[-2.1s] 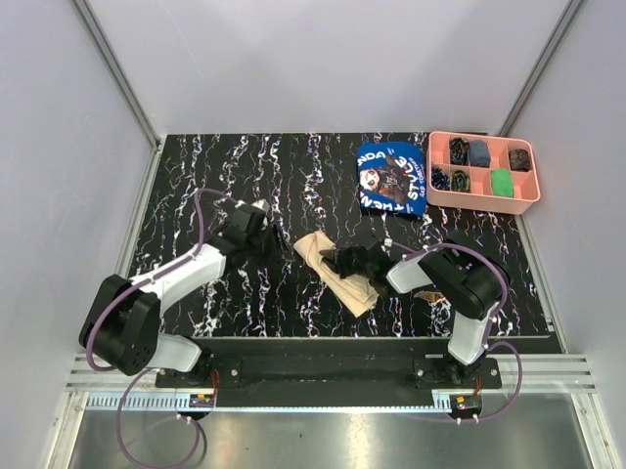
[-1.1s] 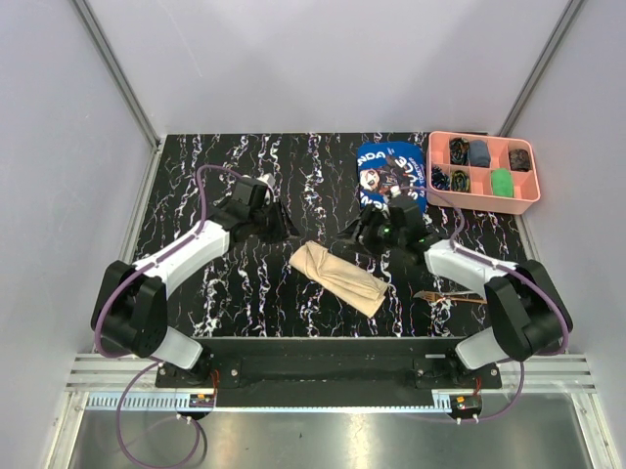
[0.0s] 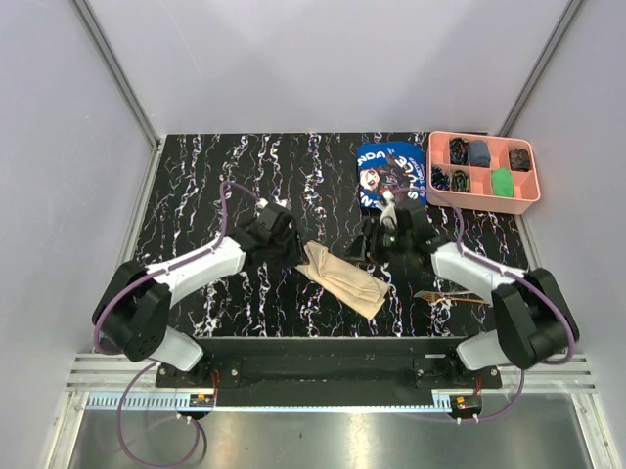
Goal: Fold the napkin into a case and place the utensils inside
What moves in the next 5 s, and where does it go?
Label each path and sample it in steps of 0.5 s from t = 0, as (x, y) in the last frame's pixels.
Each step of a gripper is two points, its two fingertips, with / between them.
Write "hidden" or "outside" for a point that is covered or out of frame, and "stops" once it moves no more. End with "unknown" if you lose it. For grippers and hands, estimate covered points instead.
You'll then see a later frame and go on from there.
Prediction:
robot's left gripper: (299, 264)/(308, 262) (298, 258)/(304, 257) (299, 257)/(304, 256) (306, 253)/(314, 252) (305, 259)/(310, 259) (305, 259)/(305, 259) (307, 251)/(307, 251) (307, 253)/(307, 253) stops
robot's right gripper: (342, 256)/(351, 259) (324, 250)/(339, 253) (320, 254)/(329, 256) (323, 252)/(323, 252) (322, 251)/(322, 251) (322, 251)/(322, 251) (320, 256)/(320, 256) (309, 263)/(309, 263) (309, 260)/(311, 261) (312, 258)/(312, 258) (304, 261)/(305, 262)

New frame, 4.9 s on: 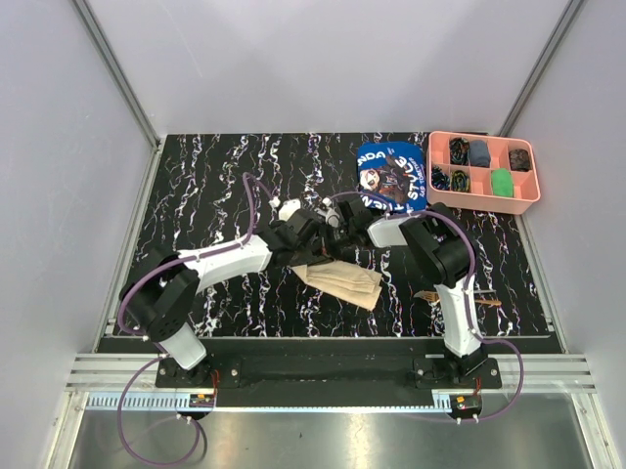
beige cloth napkin: (339, 280) (340, 280) (340, 279) (336, 279) (330, 279) (329, 280) (329, 280) (327, 280) (326, 280) (329, 280) (335, 279)
robot's left gripper: (307, 257)/(307, 257) (303, 261)/(303, 261) (303, 260)/(303, 260) (302, 257)/(302, 257) (303, 251)/(303, 251) (292, 261)/(296, 259) (285, 275)/(291, 274) (286, 269)/(286, 269) (284, 269)/(284, 269) (283, 268)/(283, 268) (292, 259)/(292, 259)
robot's right gripper: (302, 264)/(302, 264) (313, 251)/(316, 254) (310, 250)/(316, 254) (309, 255)/(309, 255) (296, 262)/(296, 262) (299, 264)/(299, 264) (300, 266)/(300, 266) (292, 271)/(292, 271) (285, 279)/(285, 279) (284, 279)/(286, 280) (292, 270)/(297, 273)

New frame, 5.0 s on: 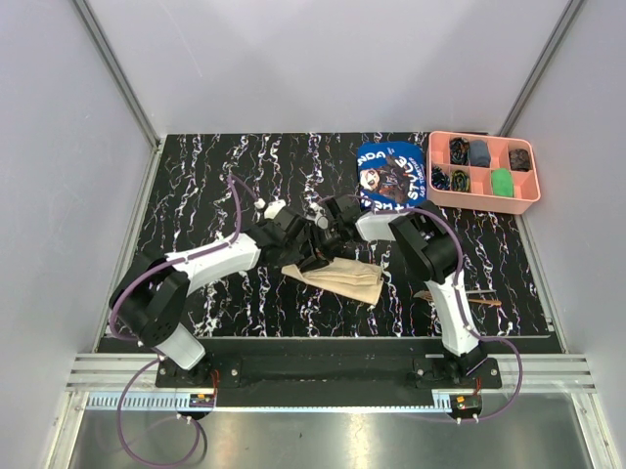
beige cloth napkin: (335, 278) (339, 279) (339, 279) (339, 279) (339, 279) (339, 279) (340, 280) (344, 280) (331, 285) (317, 292) (317, 292)
robot's left gripper: (293, 259)/(293, 259) (297, 257)/(297, 257) (296, 262)/(296, 262) (295, 261)/(295, 261) (295, 262)/(295, 262) (296, 261)/(296, 261) (300, 256)/(300, 256) (301, 259)/(301, 259) (305, 251)/(305, 251) (304, 247)/(305, 247) (288, 239)/(301, 237)
robot's right gripper: (293, 269)/(298, 273) (297, 267)/(302, 270) (299, 270)/(299, 270) (298, 268)/(303, 271) (306, 260)/(306, 260) (301, 266)/(301, 266) (299, 268)/(299, 268) (314, 255)/(314, 255) (320, 267)/(320, 267) (308, 269)/(308, 269) (312, 265)/(315, 266)

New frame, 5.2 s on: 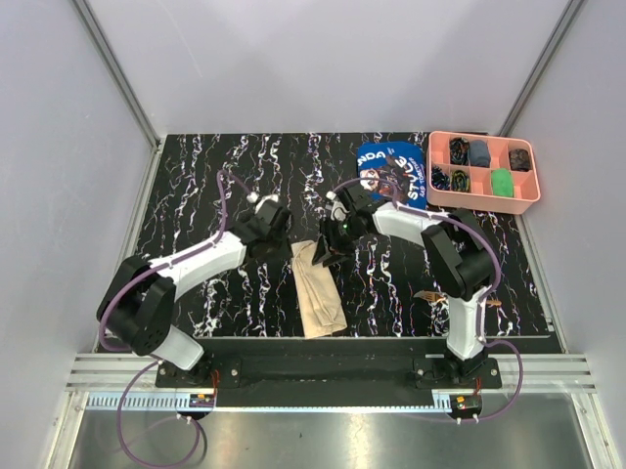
robot's left gripper: (281, 256)/(290, 254) (281, 261)/(287, 258) (285, 259)/(289, 256) (287, 261)/(289, 259) (288, 261)/(290, 260) (289, 261)/(292, 259) (285, 264)/(292, 259) (281, 269)/(289, 261) (288, 267)/(294, 262) stops
robot's right gripper: (313, 264)/(323, 265) (306, 277)/(320, 272) (307, 270)/(317, 266) (301, 266)/(312, 262) (300, 270)/(310, 266) (301, 270)/(306, 268) stops

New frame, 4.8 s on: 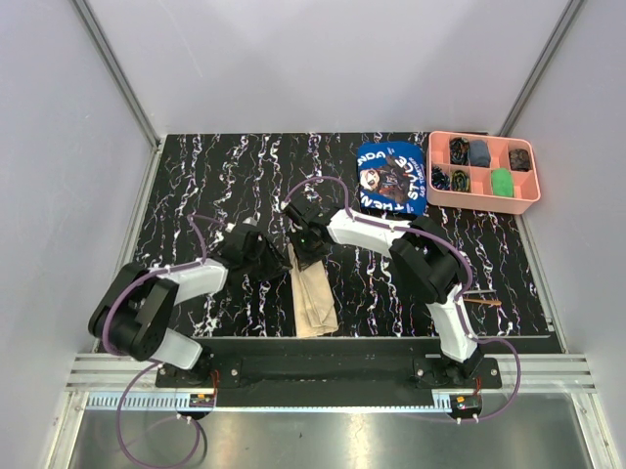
robot's left gripper: (284, 270)/(291, 266) (291, 268)/(293, 266) (294, 266)/(294, 266) (294, 269)/(294, 269) (293, 270)/(293, 270) (290, 271)/(291, 270) (284, 256)/(287, 255) (290, 246)/(291, 245) (292, 246)/(292, 246) stops
robot's right gripper: (302, 269)/(302, 269) (302, 268)/(302, 268) (302, 267)/(302, 267) (300, 265)/(300, 265) (296, 265)/(296, 265) (293, 264)/(296, 264) (296, 254)/(304, 255) (302, 254)/(302, 254) (298, 257)/(298, 257) (294, 259)/(294, 259) (306, 258)/(306, 258)

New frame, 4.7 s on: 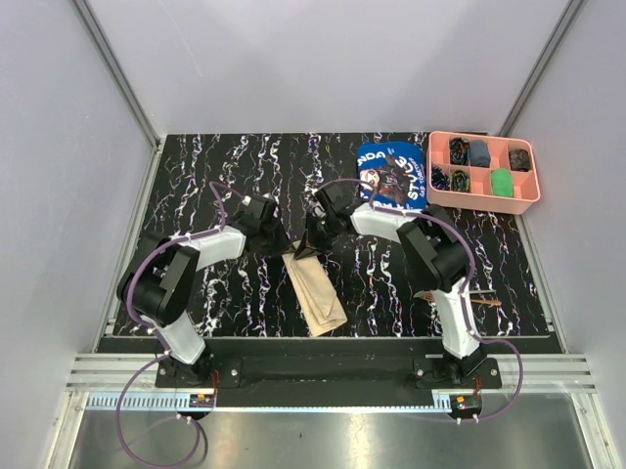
beige cloth napkin: (315, 290) (314, 290) (312, 290) (310, 292) (308, 292) (281, 277) (272, 284) (292, 278) (302, 277) stops
robot's left gripper: (294, 249)/(295, 249) (293, 248)/(295, 248) (247, 250)/(255, 246) (238, 261)/(247, 257) (236, 265)/(246, 259) (235, 267)/(245, 262) (237, 268)/(248, 262) (251, 267)/(260, 262) (283, 260)/(288, 258) (297, 249)/(300, 248) (272, 228)/(282, 223)
robot's right gripper: (297, 257)/(297, 257) (311, 279)/(311, 279) (304, 288)/(318, 285) (295, 298)/(309, 292) (305, 294)/(305, 294) (277, 273)/(277, 273) (272, 282)/(272, 282) (304, 271)/(311, 278) (303, 291)/(314, 290) (315, 307)/(321, 307) (300, 302)/(310, 300)

